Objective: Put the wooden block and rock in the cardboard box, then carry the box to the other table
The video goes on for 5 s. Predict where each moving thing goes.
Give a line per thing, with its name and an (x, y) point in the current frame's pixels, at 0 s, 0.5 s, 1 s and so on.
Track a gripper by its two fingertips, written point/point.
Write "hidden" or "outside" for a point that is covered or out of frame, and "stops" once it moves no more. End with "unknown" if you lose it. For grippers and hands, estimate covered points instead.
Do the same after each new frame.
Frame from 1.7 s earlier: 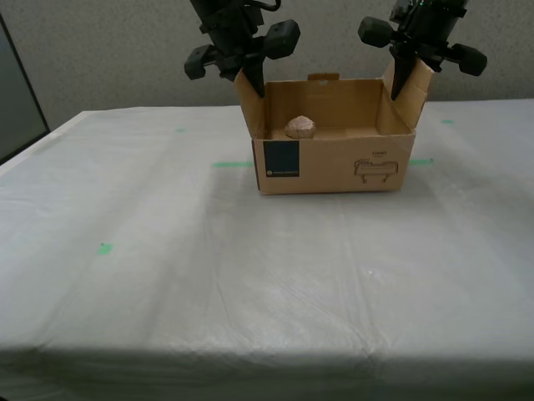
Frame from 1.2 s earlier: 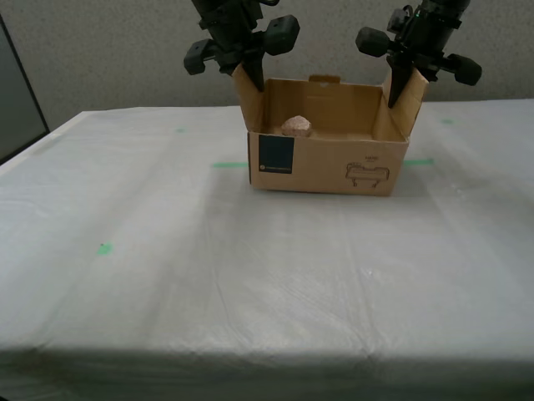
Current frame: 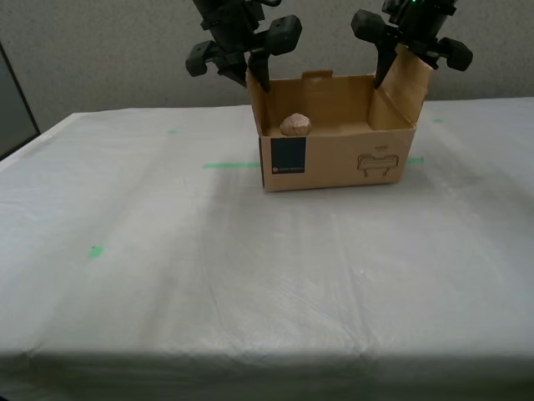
open cardboard box: (335, 130) (333, 134) (332, 137) (330, 140) stops
pinkish rock: (295, 126) (296, 132) (297, 137) (297, 140) stops
left gripper: (255, 92)/(268, 92) (249, 94)/(274, 90) (243, 96)/(280, 89) (234, 92)/(278, 83) outside outside outside outside outside outside outside
right gripper: (375, 89)/(397, 93) (370, 87)/(401, 93) (364, 85)/(405, 93) (364, 73)/(410, 81) outside outside outside outside outside outside outside

